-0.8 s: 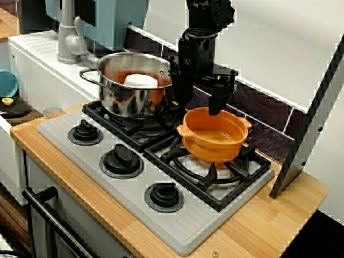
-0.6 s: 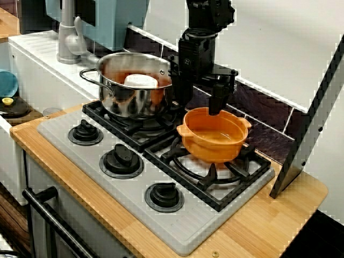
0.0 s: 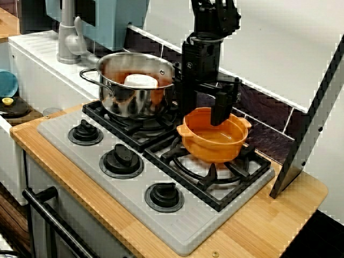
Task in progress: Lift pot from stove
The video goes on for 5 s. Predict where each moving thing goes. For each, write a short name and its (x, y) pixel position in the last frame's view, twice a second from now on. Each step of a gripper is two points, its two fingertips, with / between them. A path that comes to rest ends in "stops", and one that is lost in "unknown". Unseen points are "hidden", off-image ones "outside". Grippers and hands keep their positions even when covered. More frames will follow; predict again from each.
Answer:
orange plastic pot: (214, 134) (214, 134) (214, 134) (214, 134) (214, 134) (214, 134) (214, 134) (214, 134) (214, 134) (211, 133) (206, 126)
black robot gripper: (186, 115)/(216, 125) (198, 108)/(229, 119) (213, 92)/(243, 103) (227, 76)/(257, 86) (228, 94)/(256, 105) (222, 129)/(244, 149) (221, 143)/(241, 168) (224, 146)/(238, 164) (226, 150)/(235, 161) (227, 151)/(231, 156) (222, 141)/(226, 147)

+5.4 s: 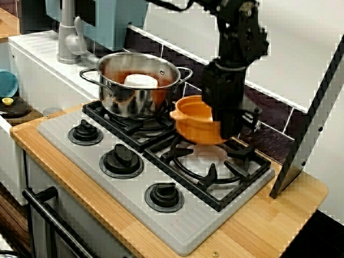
orange plastic pot: (206, 120) (211, 113) (214, 102) (211, 87) (205, 70) (206, 56) (208, 38) (208, 31) (208, 24) (209, 18) (210, 19)
black robot gripper: (223, 133)/(227, 139) (229, 126)/(233, 130) (234, 113)/(239, 118) (232, 96)/(237, 100) (226, 75)/(231, 80) (227, 56)/(232, 60) (231, 33)/(236, 37) (231, 25)/(236, 29) (232, 17)/(236, 21) (232, 11)/(236, 15) (234, 12)/(238, 16)

